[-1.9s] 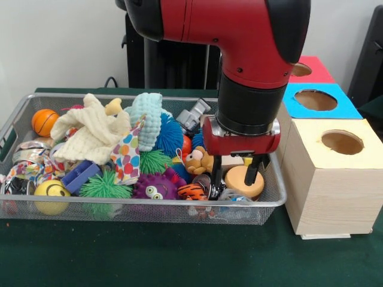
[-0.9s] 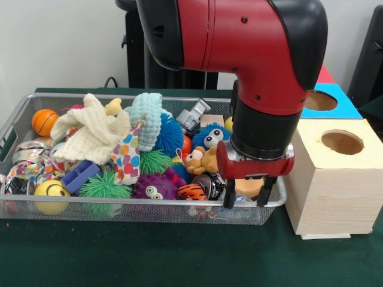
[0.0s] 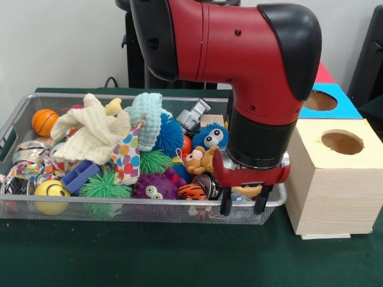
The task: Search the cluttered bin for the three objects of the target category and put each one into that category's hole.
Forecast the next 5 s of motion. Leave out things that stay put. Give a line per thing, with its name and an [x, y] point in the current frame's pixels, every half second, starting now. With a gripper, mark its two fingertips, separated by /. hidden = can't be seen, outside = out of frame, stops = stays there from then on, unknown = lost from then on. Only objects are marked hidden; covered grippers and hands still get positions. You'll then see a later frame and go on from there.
gripper: [251, 213]/[227, 216] [255, 181]/[231, 183] [255, 161]/[232, 163] [251, 163]/[229, 165] [249, 173]/[228, 176] [249, 175]/[228, 178] [248, 185]/[227, 188] [249, 186]/[228, 189] [248, 186]/[227, 188] [247, 189]/[226, 192] [245, 177]/[224, 179]

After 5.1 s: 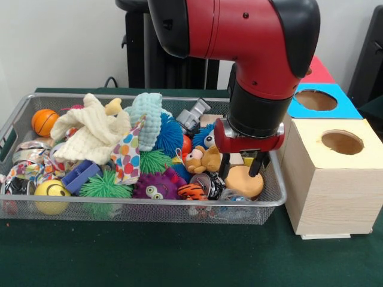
crushed clear plastic bottle: [233, 203] [233, 203] [233, 203] [233, 203] [233, 203] [233, 204] [233, 205] [233, 206] [219, 199] [218, 197] [218, 196]
crushed black can: [206, 186] [206, 186] [206, 186] [206, 186] [206, 186] [206, 186] [206, 186] [206, 186] [204, 181] stops
gripper: [246, 176]/[224, 179] [249, 177]/[226, 179] [251, 185]/[227, 187] [250, 184]/[226, 186] [249, 184]/[226, 186] [248, 193]/[225, 195] [247, 198]/[224, 200] [246, 199]/[224, 201] [240, 206]/[226, 207] [233, 209]/[233, 209] [234, 210]/[234, 210]

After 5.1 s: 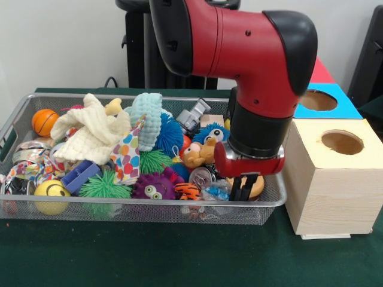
crushed clear plastic bottle: [218, 196] [226, 200] [226, 200] [226, 200] [226, 200] [221, 201] [212, 202] [211, 204] stops
crushed black can: [204, 179] [208, 184] [208, 184] [208, 184] [208, 184] [207, 183] [207, 182] [208, 184] stops
gripper: [235, 206]/[235, 206] [235, 178]/[235, 178] [234, 164]/[234, 164] [243, 164]/[220, 165] [240, 171]/[217, 172] [225, 196]/[203, 197] [222, 202]/[200, 203] [221, 202]/[200, 204] [222, 204]/[200, 205] [220, 207]/[203, 208] [219, 209]/[206, 209]

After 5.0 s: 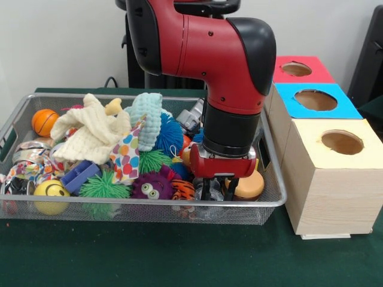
crushed clear plastic bottle: [209, 204] [206, 202] [220, 200] stops
brown plush monkey: [200, 157] [200, 157] [200, 155] [200, 155] [200, 155] [197, 158] [194, 158] [196, 157] [192, 151] stops
gripper: [219, 209]/[206, 209] [212, 206]/[212, 206] [217, 148]/[217, 148] [219, 104]/[219, 104] [217, 126]/[217, 126] [211, 166]/[211, 166] [204, 169]/[204, 169] [205, 169]/[205, 169] [221, 122]/[221, 122] [241, 96]/[220, 95] [233, 108]/[212, 108]

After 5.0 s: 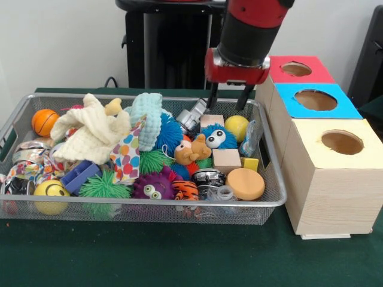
toy hamburger: [245, 185] [245, 185] [246, 190] [247, 197] stops
wooden cube: [227, 161] [227, 161] [228, 165] [231, 171] stops
gripper: [233, 108]/[212, 108] [217, 137]/[196, 136] [216, 157]/[196, 157] [220, 169]/[199, 168] [221, 167]/[200, 167] [227, 150]/[206, 150] [229, 149]/[207, 149] [216, 171]/[192, 171] [212, 180]/[187, 180] [232, 179]/[208, 179] [232, 192]/[208, 192]

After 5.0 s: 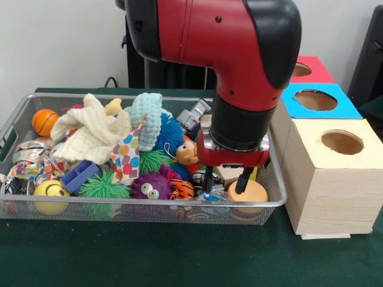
crushed clear plastic bottle: [212, 200] [212, 200] [212, 200] [212, 200] [211, 201] [209, 202] [209, 202] [209, 202] [208, 204] [208, 204] [221, 170]
crushed black can: [206, 183] [206, 183] [206, 183] [206, 183] [206, 185] [206, 187] hidden hidden hidden hidden [198, 170]
wooden cube: [232, 172] [232, 172] [232, 172] [232, 172] [232, 172] hidden hidden hidden hidden hidden [230, 164]
gripper: [231, 193]/[208, 193] [217, 197]/[193, 197] [218, 196]/[193, 196] [221, 195]/[197, 195] [218, 201]/[194, 202] [214, 216]/[191, 217] [215, 216]/[191, 217] [212, 216]/[192, 217] [201, 217]/[201, 217] [202, 216]/[202, 216] [224, 167]/[224, 167]

